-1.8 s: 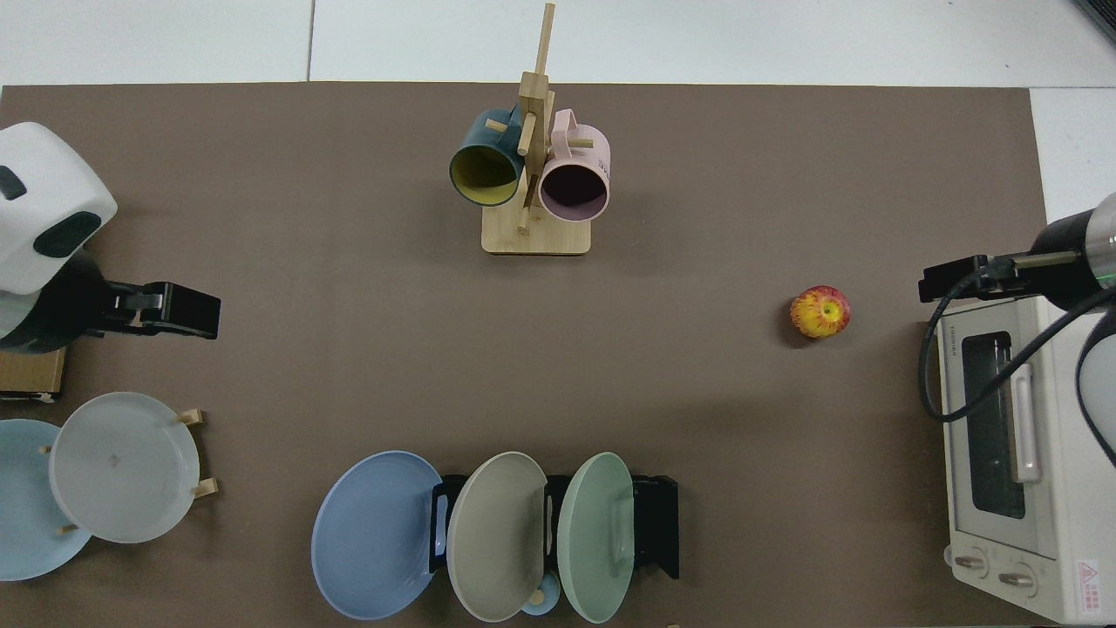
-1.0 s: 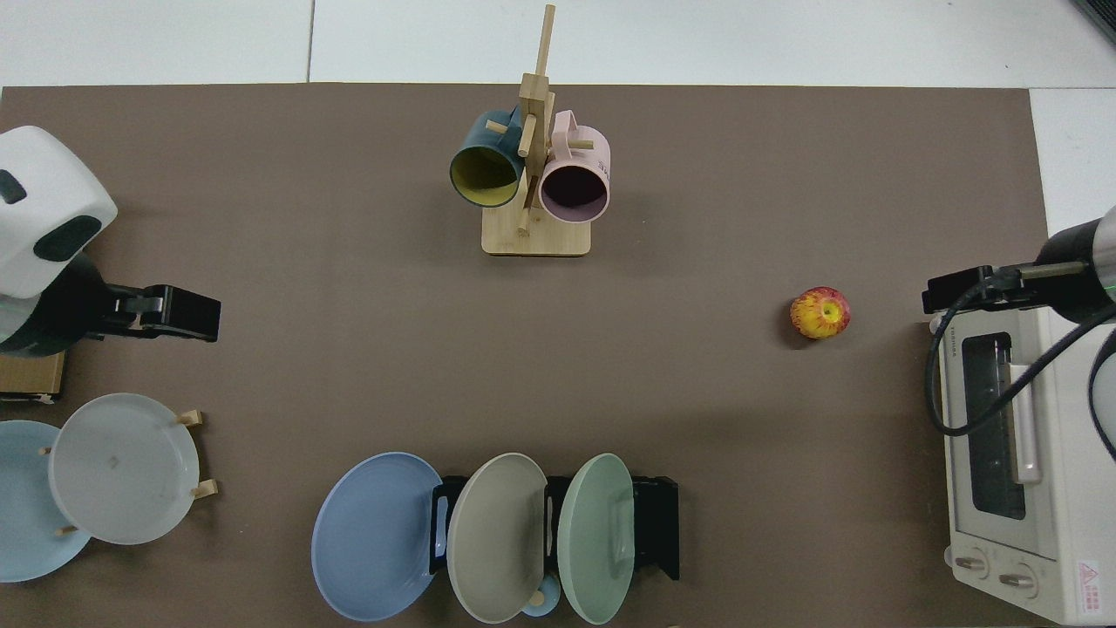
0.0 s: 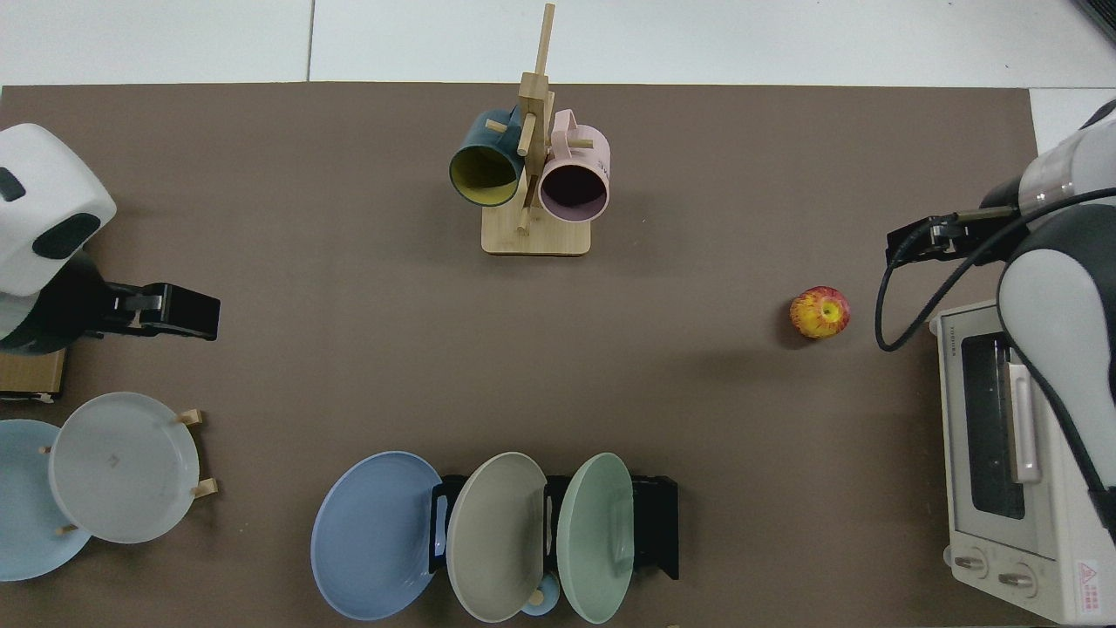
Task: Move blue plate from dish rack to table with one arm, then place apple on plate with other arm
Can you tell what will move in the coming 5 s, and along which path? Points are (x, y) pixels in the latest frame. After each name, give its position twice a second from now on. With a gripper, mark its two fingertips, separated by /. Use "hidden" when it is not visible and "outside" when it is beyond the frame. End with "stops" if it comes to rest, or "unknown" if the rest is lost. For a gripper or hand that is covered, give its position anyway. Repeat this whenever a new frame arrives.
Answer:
blue plate: (378, 534) (378, 534) (378, 534) (378, 534) (378, 534) (384, 537) (377, 537) (356, 501) (349, 442) (412, 355) (479, 345)
red-yellow apple: (820, 312) (820, 312) (820, 312) (820, 312) (820, 312) (820, 312) (840, 289) (894, 280) (946, 282) (963, 300) (964, 300)
robot's left gripper: (210, 328)/(104, 328) (208, 334)/(101, 334) (254, 427)/(153, 424) (343, 491)/(263, 486) (362, 531)/(296, 527) (348, 538)/(331, 537) (344, 539)/(334, 538) (310, 529)/(299, 528) (287, 454)/(277, 454) (357, 359)/(350, 360) (434, 348)/(427, 348)
robot's right gripper: (974, 256)/(893, 258) (920, 243)/(847, 243) (882, 269)/(816, 269) (863, 300)/(801, 300) (851, 311)/(791, 311) (841, 312)/(792, 310) (858, 288)/(805, 286) (913, 277)/(853, 273) (980, 284)/(910, 279) (989, 297)/(918, 292) (991, 297)/(920, 292)

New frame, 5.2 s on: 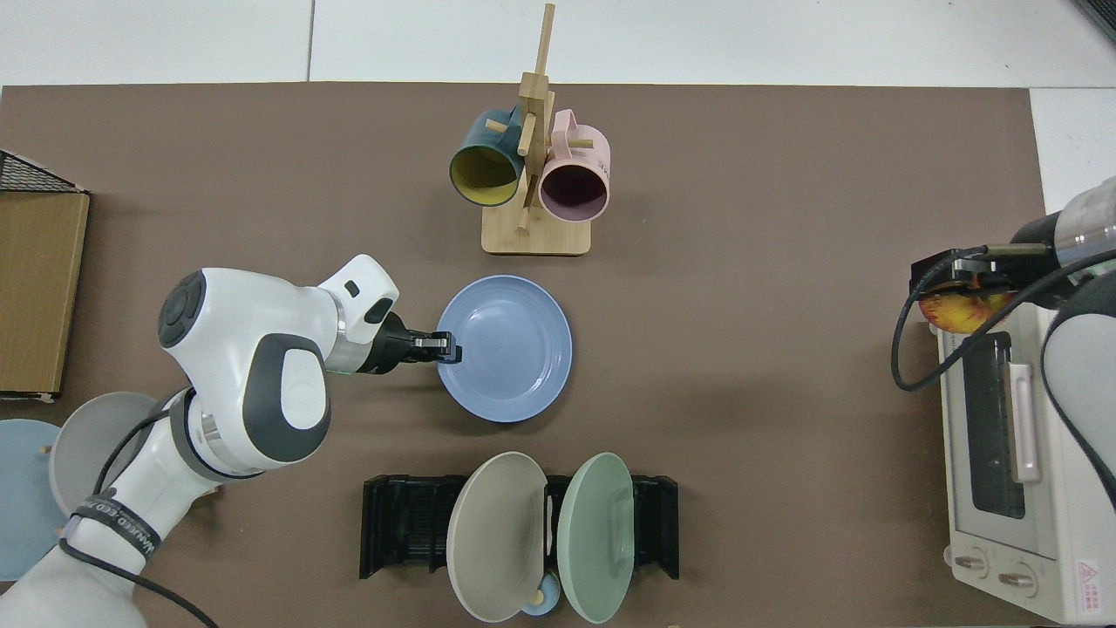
blue plate: (504, 349) (528, 352) stops
red-yellow apple: (964, 300) (916, 306) (819, 325) (742, 336) (651, 342) (568, 344) (534, 359) (522, 367) stops
robot's left gripper: (460, 354)/(454, 354) (491, 355)/(453, 358) (445, 353)/(382, 349) (332, 344)/(248, 330) (253, 326)/(157, 310) (240, 326)/(145, 311) (228, 323)/(132, 313) (216, 322)/(119, 314) (207, 321)/(110, 314) stops
robot's right gripper: (989, 297)/(918, 292) (942, 300)/(870, 297) (847, 321)/(774, 313) (773, 342)/(702, 331) (680, 334)/(614, 318) (598, 346)/(540, 330) (572, 362)/(522, 346) (557, 376)/(508, 359) (554, 365)/(494, 344) (586, 321)/(518, 295) (731, 273)/(651, 257)

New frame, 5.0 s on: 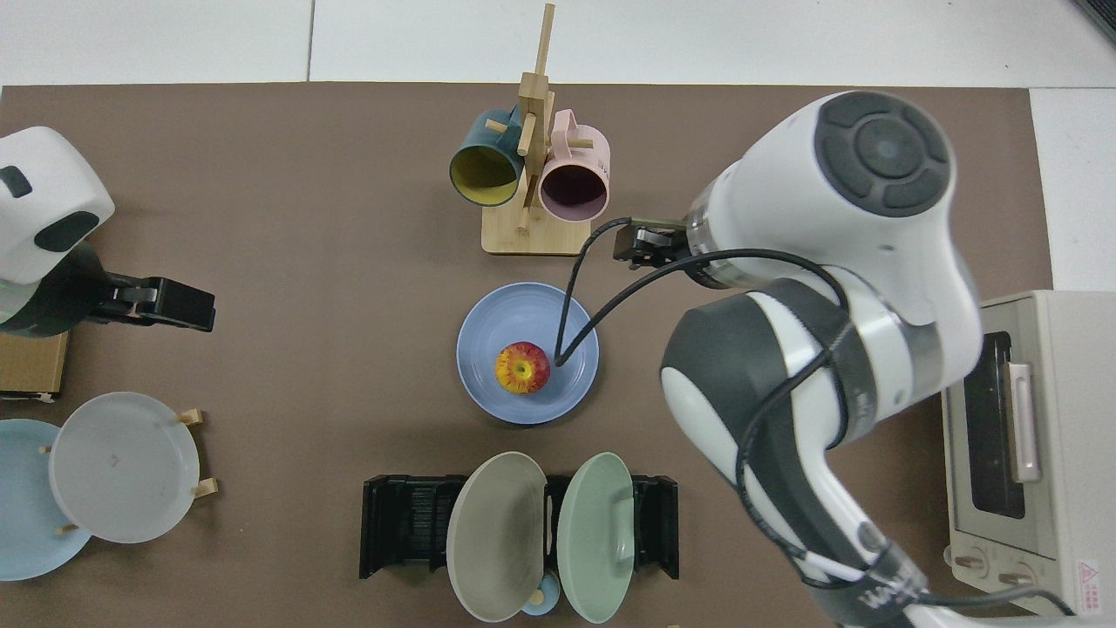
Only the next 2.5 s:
robot's right gripper: (717, 278)/(638, 262) (925, 242)/(840, 240) (1061, 268)/(973, 265) (1013, 296)/(924, 294) (1038, 316)/(946, 315) (1049, 322)/(956, 321)

